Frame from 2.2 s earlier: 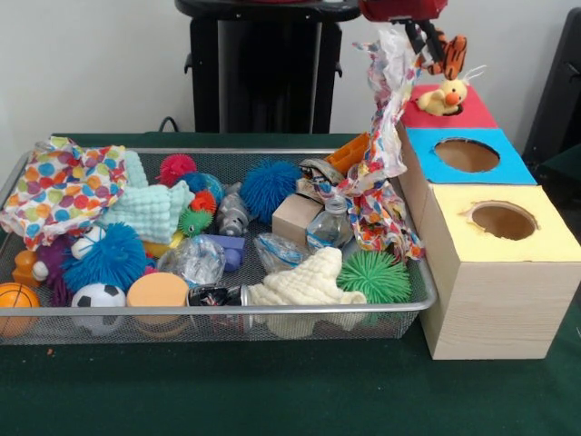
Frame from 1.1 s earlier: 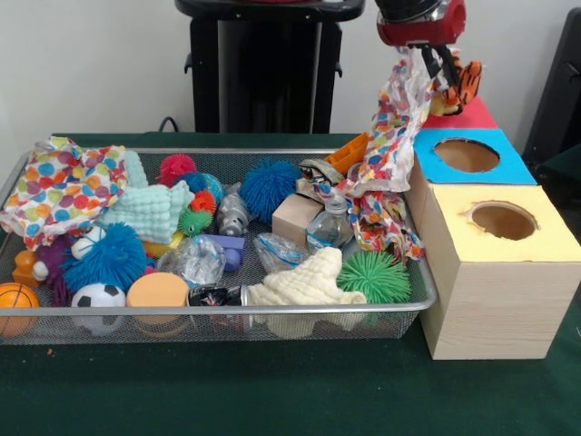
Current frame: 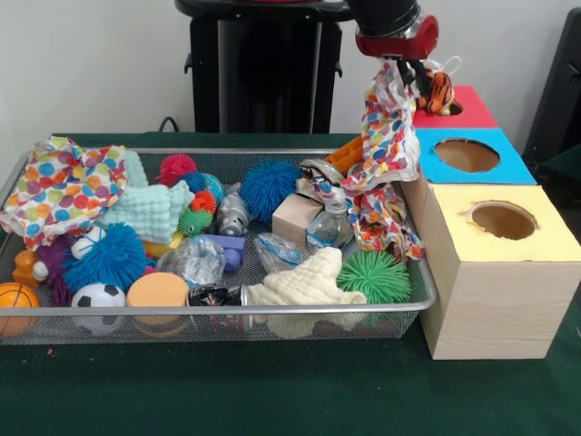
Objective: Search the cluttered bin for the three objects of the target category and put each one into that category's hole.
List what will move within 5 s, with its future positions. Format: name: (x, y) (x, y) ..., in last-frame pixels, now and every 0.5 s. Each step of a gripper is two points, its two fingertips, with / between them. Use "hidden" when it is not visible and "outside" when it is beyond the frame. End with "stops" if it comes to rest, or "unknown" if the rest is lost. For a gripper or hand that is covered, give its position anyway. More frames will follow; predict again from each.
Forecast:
gripper: (418, 92)/(416, 92) (418, 96)/(416, 96) (419, 99)/(417, 99) (421, 100)/(419, 100) (423, 101)/(420, 101) (424, 103)/(421, 103) (425, 104)/(423, 104) (425, 105)/(422, 104) (424, 106)/(422, 105) (424, 107)/(422, 106) (440, 116)/(416, 104)

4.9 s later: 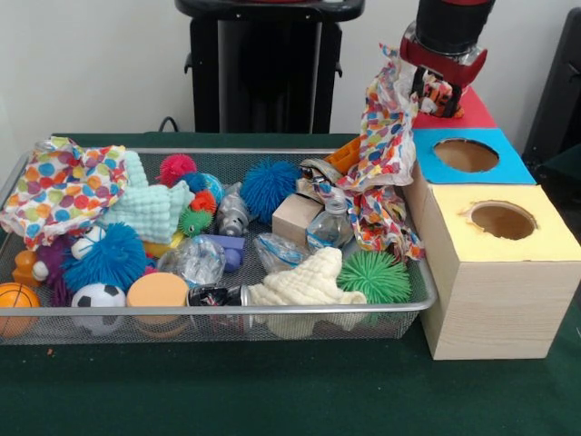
crumpled polka-dot paper: (385, 124) (385, 124) (383, 124) (375, 124) (373, 124) (372, 124) (367, 128) (364, 133) (369, 132) stops
gripper: (436, 114)/(419, 106) (439, 116)/(415, 104) (439, 115)/(415, 104) (419, 114)/(396, 102) (418, 113)/(394, 103) (417, 110)/(392, 101) (390, 102)/(368, 93) (390, 120)/(368, 113) (415, 107)/(393, 101) (456, 72)/(433, 65) (449, 55)/(426, 48)

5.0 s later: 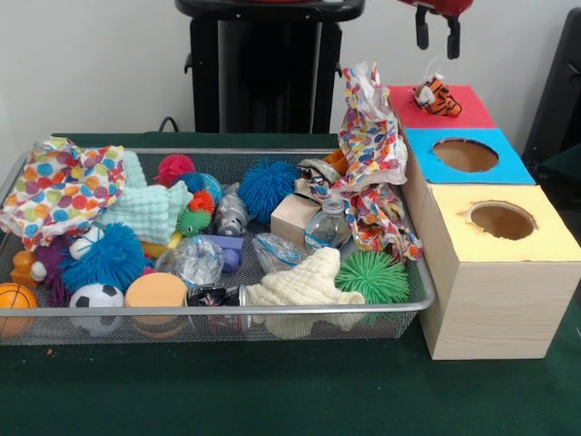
gripper: (438, 55)/(426, 51) (429, 56)/(429, 56) (418, 83)/(418, 83) (411, 111)/(411, 111) (412, 109)/(412, 109) (427, 92)/(427, 92) (453, 84)/(453, 84) (452, 91)/(452, 91) (445, 94)/(445, 94) (434, 86)/(434, 86) (432, 74)/(432, 74)

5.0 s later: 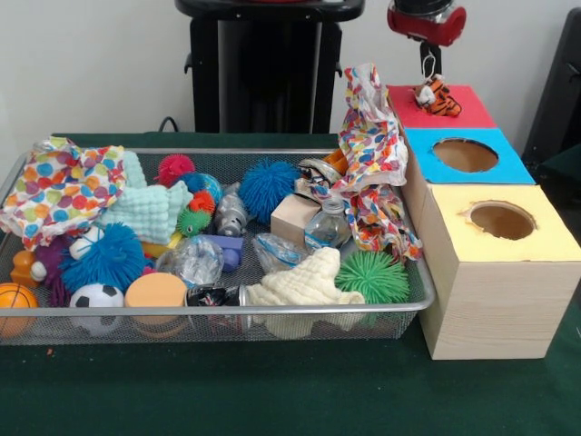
gripper: (430, 76)/(430, 76) (437, 70)/(437, 70) (442, 65)/(442, 65) (434, 64)/(434, 64) (425, 62)/(425, 62) (425, 62)/(425, 62) (426, 63)/(426, 63) (418, 67)/(418, 67) (416, 68)/(416, 68) (417, 73)/(417, 73) (428, 84)/(428, 84)

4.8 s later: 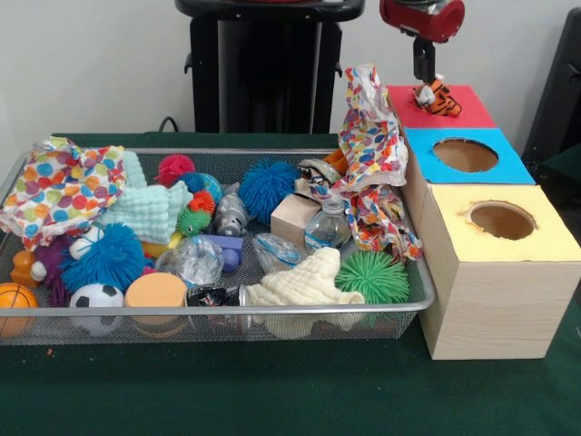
orange striped tiger plush: (437, 97) (437, 100) (437, 99) (435, 100) (434, 101) (433, 104) hidden (438, 111) (438, 112) hidden hidden
gripper: (421, 78)/(421, 78) (438, 92)/(438, 92) (445, 101)/(445, 101) (443, 103)/(443, 103) (440, 106)/(440, 106) (440, 114)/(440, 114) (429, 139)/(429, 139) (427, 133)/(427, 133) (439, 80)/(439, 80) (430, 58)/(430, 58) (390, 82)/(390, 82)

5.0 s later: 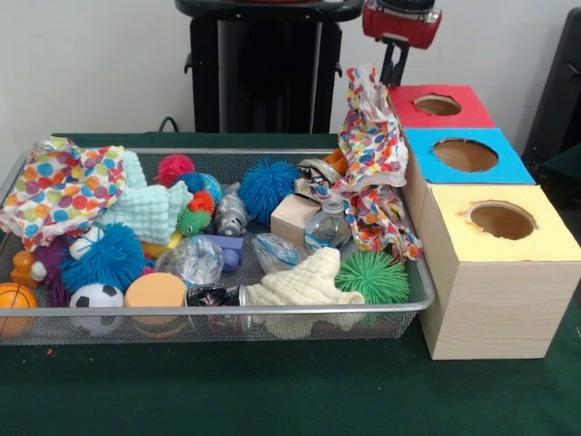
gripper: (390, 82)/(390, 82) (362, 97)/(362, 97) (332, 109)/(332, 109) (312, 122)/(312, 122) (268, 129)/(268, 129) (232, 122)/(232, 122) (210, 108)/(210, 108) (201, 100)/(201, 100) (189, 97)/(189, 97) (176, 99)/(176, 99) (165, 101)/(165, 101)

